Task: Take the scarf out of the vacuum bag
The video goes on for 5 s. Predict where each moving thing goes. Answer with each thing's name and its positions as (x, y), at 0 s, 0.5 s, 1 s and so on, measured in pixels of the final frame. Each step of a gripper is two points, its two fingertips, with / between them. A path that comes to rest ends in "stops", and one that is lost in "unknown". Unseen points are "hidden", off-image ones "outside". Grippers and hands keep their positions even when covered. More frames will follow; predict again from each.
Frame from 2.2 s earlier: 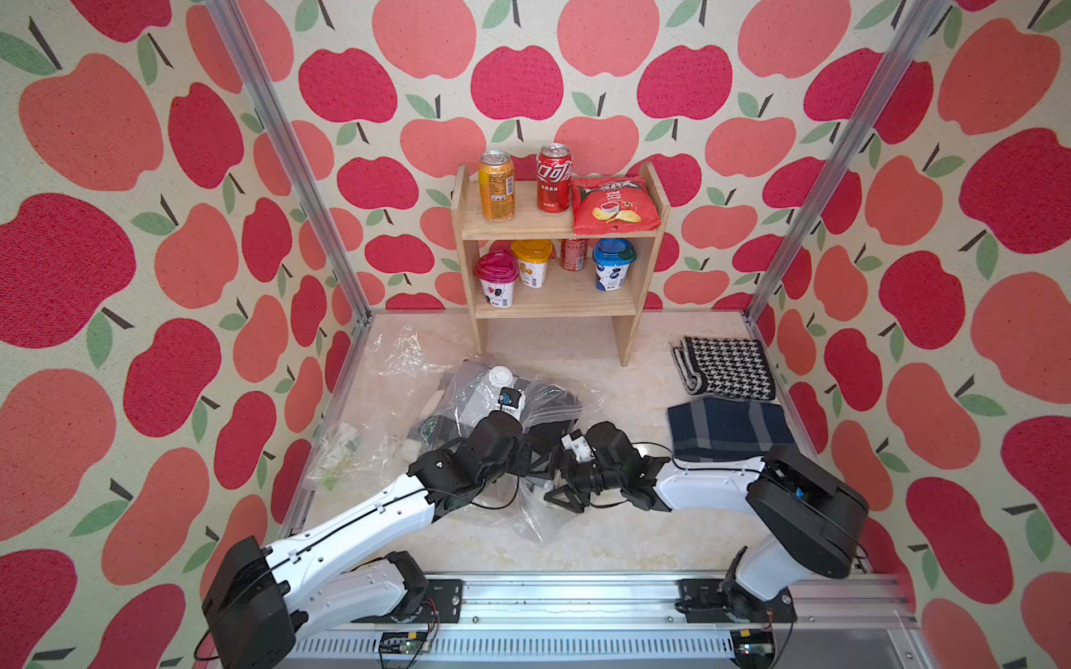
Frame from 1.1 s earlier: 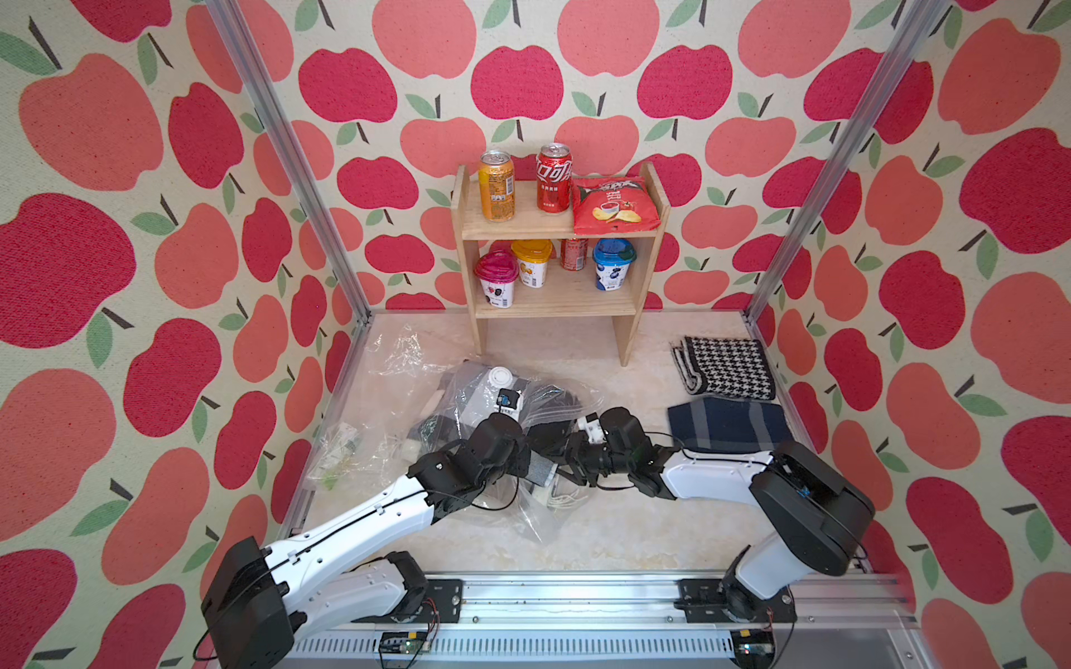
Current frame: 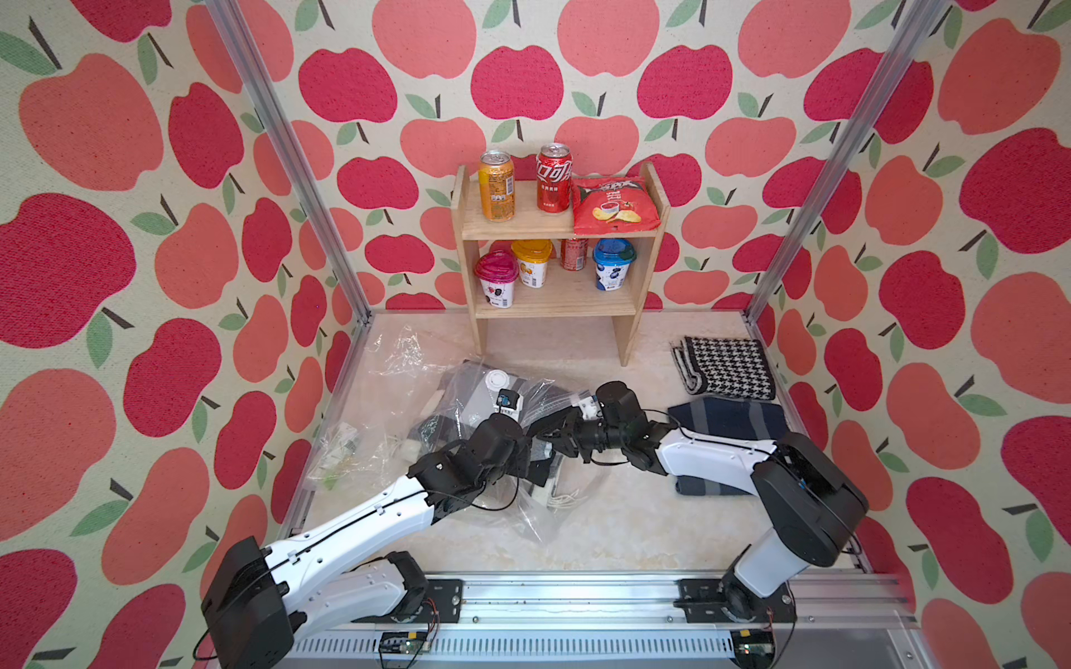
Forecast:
robot's left gripper: (522, 439)/(524, 439) (522, 439)/(523, 439) (525, 440)/(526, 440) (539, 455)/(540, 456) (536, 464)/(537, 464) (535, 467)/(536, 468) (532, 469)/(533, 470) (531, 471)/(532, 472) (529, 468)/(530, 468) stops
robot's right gripper: (540, 434)/(542, 438) (539, 429)/(549, 446) (545, 443)/(556, 461) (536, 453)/(550, 473) (530, 467)/(548, 488) (526, 471)/(543, 492) (526, 473)/(543, 494) (522, 480)/(540, 501) (520, 475)/(534, 494) (530, 465)/(536, 474) (529, 455)/(531, 457)

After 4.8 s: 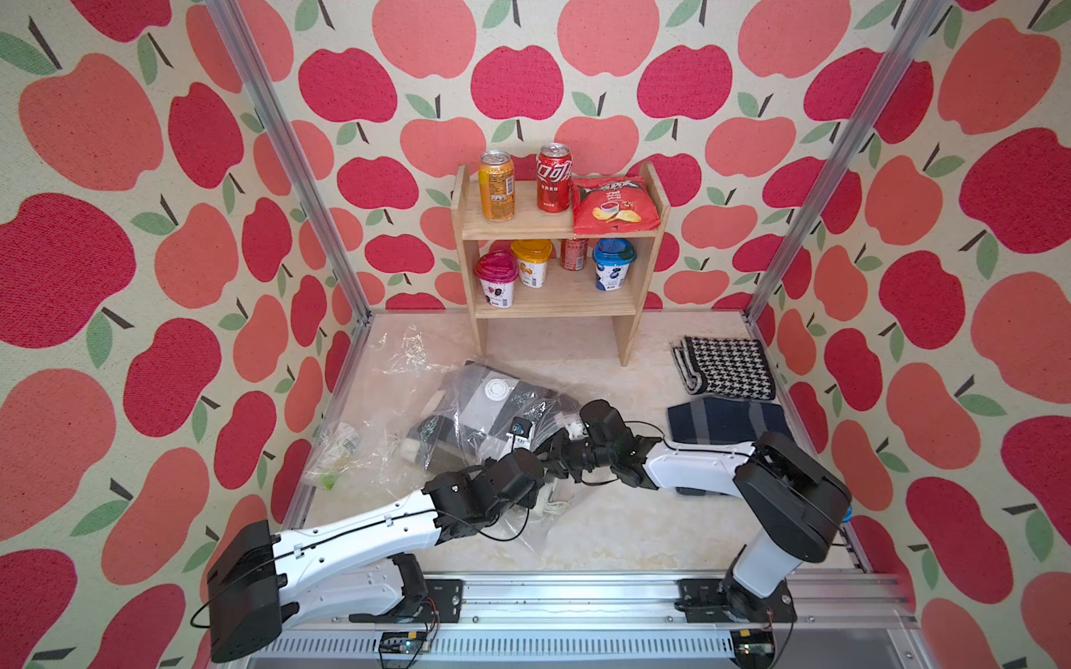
clear plastic vacuum bag: (460, 433) (460, 432) (464, 433) (468, 435) (470, 435) (478, 437) (489, 439) stops
grey and black checked scarf: (500, 423) (502, 424) (515, 426) (527, 428) (537, 424) (550, 422) (574, 425) (603, 427) (627, 428) (645, 430) (659, 434)
brown plaid scarf: hidden hidden hidden (527, 467) (533, 463) (542, 461) (553, 459) stops
cream and grey plaid scarf: (485, 452) (489, 453) (505, 457) (520, 461) (530, 459) (537, 457) (548, 456) stops
robot's left gripper: (528, 466)/(530, 466) (527, 451)/(528, 451) (544, 436)/(545, 437) (541, 433)/(543, 433) (546, 431)/(548, 431) (549, 432)/(550, 432) (557, 434)/(559, 434) stops
robot's right gripper: (528, 458)/(531, 461) (533, 456)/(535, 459) (547, 461)/(549, 463) (578, 458)/(581, 459) (585, 433)/(588, 435) (589, 431)/(593, 432) (625, 427)/(629, 428) (665, 429)/(669, 429) (690, 433)/(694, 433) (719, 426)/(724, 425) (735, 431)/(740, 431)

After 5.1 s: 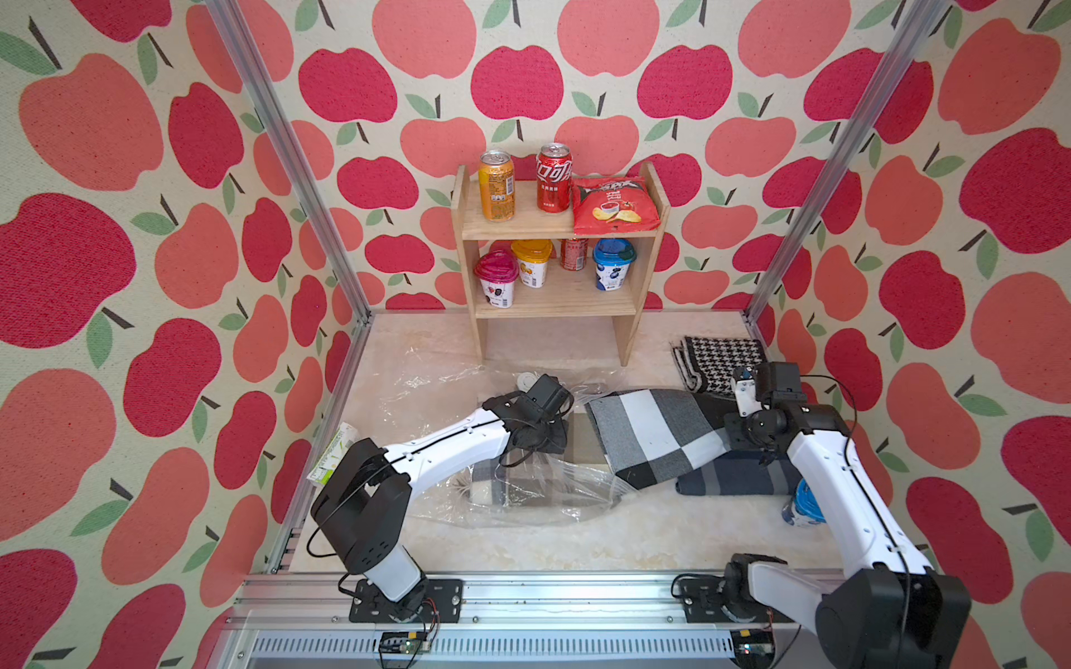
grey and black checked scarf: (661, 435) (701, 443) (711, 443) (721, 443) (729, 443) stops
robot's right gripper: (739, 430)/(743, 430) (768, 430)/(773, 430) (769, 421)/(774, 421) (790, 422)/(795, 423) (802, 417)/(807, 418) (806, 422)/(811, 424) (804, 419)/(831, 431) (795, 409)/(842, 431) (775, 397)/(819, 418) (702, 385)/(742, 398) (634, 392)/(658, 406)

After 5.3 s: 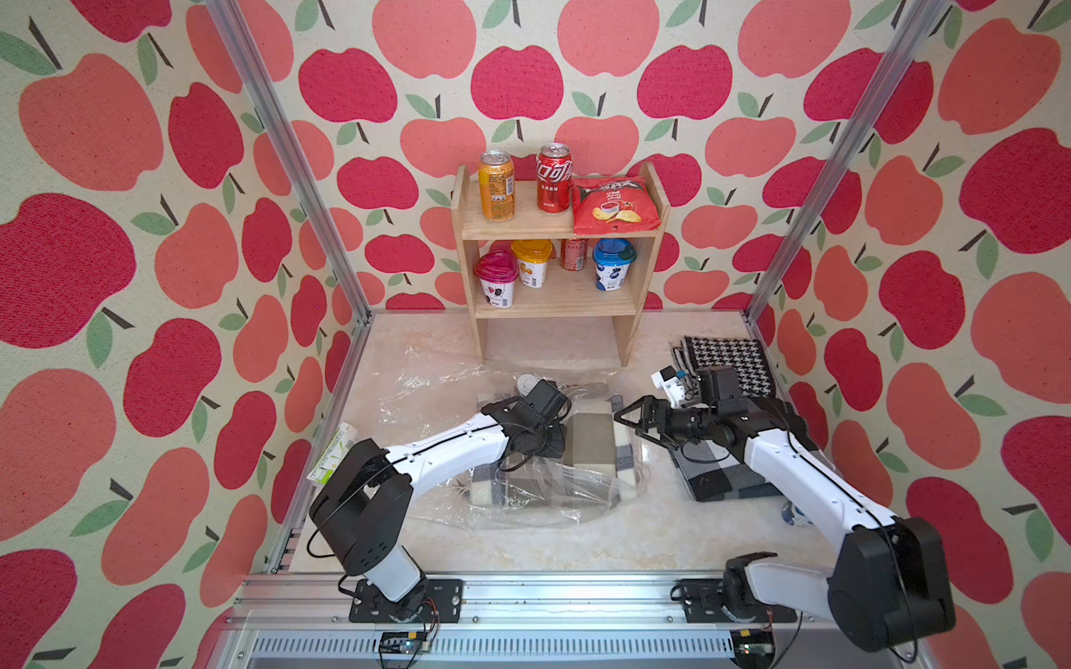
clear plastic vacuum bag: (490, 442) (488, 441) (485, 440) (485, 438) (485, 439) (483, 440) (479, 440) (484, 440) (492, 440) (502, 439) (515, 438)
brown plaid scarf: (559, 458) (559, 458) (559, 458) (558, 458) (556, 457) (553, 456) (549, 450) (555, 438) (575, 418) (594, 400) (618, 390)
cream and grey plaid scarf: (554, 455) (554, 455) (554, 455) (553, 455) (551, 455) (547, 455) (542, 455) (544, 453) (552, 446) (561, 439) (566, 436)
robot's left gripper: (553, 443)/(555, 443) (552, 443)/(553, 443) (553, 438)/(555, 439) (557, 432)/(558, 433) (557, 433)/(558, 433) (553, 429)/(554, 429) (540, 426)/(541, 426) (548, 418)/(549, 418) (562, 402)/(563, 402) (565, 387)/(566, 386) (582, 386)/(583, 385)
robot's right gripper: (616, 417)/(636, 431) (611, 432)/(630, 446) (606, 416)/(622, 428) (604, 408)/(617, 418) (596, 390)/(607, 399) (581, 396)/(588, 400) (582, 396)/(583, 397) (594, 398)/(596, 398) (624, 397)/(626, 398) (636, 358)/(637, 359) (665, 365)/(667, 366)

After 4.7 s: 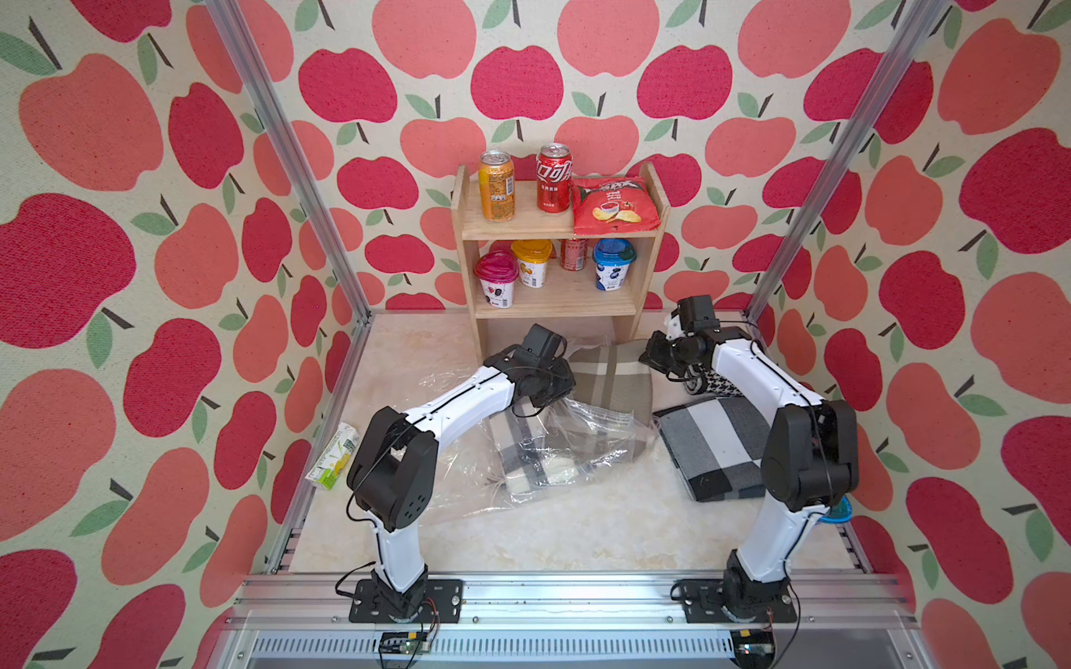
brown plaid scarf: (601, 393) (629, 388) (656, 385) (676, 380) (688, 366) (697, 354) (704, 361) stops
robot's left gripper: (570, 388)/(571, 387) (587, 380)/(588, 379) (596, 389)/(597, 389) (596, 394)/(597, 394) (599, 400)/(600, 400) (599, 402)/(600, 402) (599, 403)/(600, 403) (600, 404)/(601, 403) (601, 404)/(602, 404) (599, 414)/(601, 414) (567, 430)/(568, 430)
robot's right gripper: (643, 358)/(645, 359) (679, 368)/(681, 369) (710, 360)/(711, 362) (724, 337)/(725, 339) (735, 320)/(735, 322) (740, 301)/(740, 303) (772, 321)/(772, 323) (779, 315)/(781, 348) (762, 323)/(769, 356) (690, 348)/(708, 376) (624, 385)/(651, 403)

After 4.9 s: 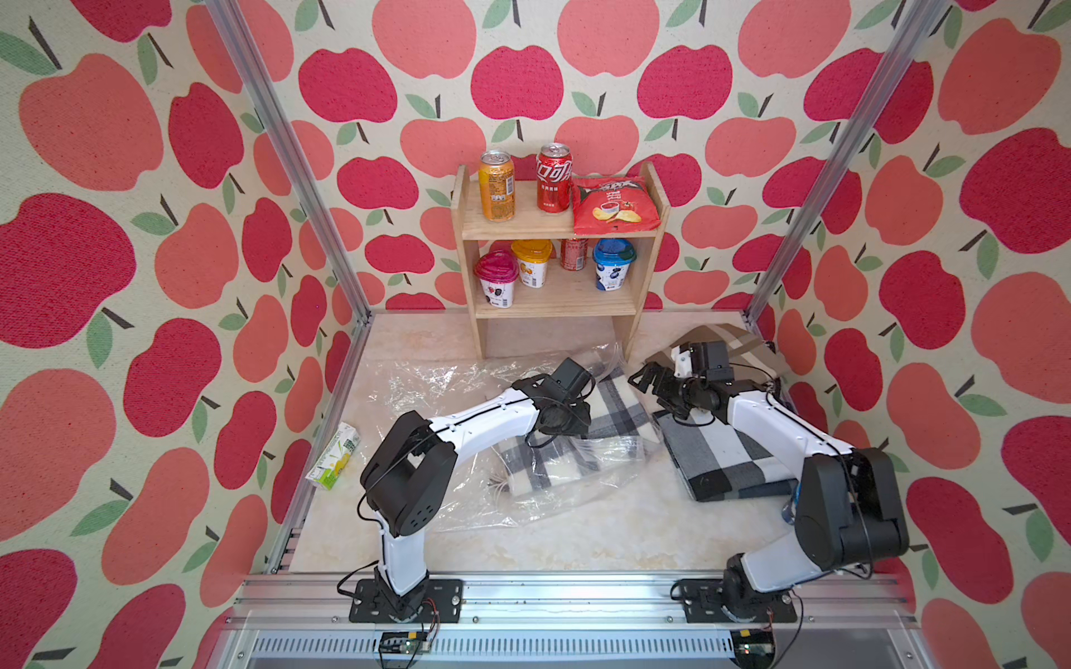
clear plastic vacuum bag: (512, 438) (491, 433) (474, 421) (458, 432) stops
cream and grey plaid scarf: (572, 435) (547, 443) (519, 443) (529, 443) (529, 445) (529, 447) (528, 445) (523, 443) stops
robot's left gripper: (578, 426)/(579, 426) (525, 426)/(526, 426) (489, 411)/(490, 411) (543, 426)/(544, 427) (552, 435)/(553, 435) (553, 433)/(554, 434) (552, 433)/(553, 434) (551, 432)/(552, 433) (548, 430)/(549, 430) (541, 429)/(542, 429) (525, 424)/(527, 424)
robot's right gripper: (632, 379)/(658, 398) (582, 403)/(609, 417) (554, 428)/(581, 439) (581, 434)/(610, 445) (584, 443)/(611, 455) (578, 447)/(600, 458) (577, 442)/(589, 448) (564, 438)/(574, 442) (548, 429)/(551, 430) (549, 431)/(551, 431) (579, 426)/(581, 427)

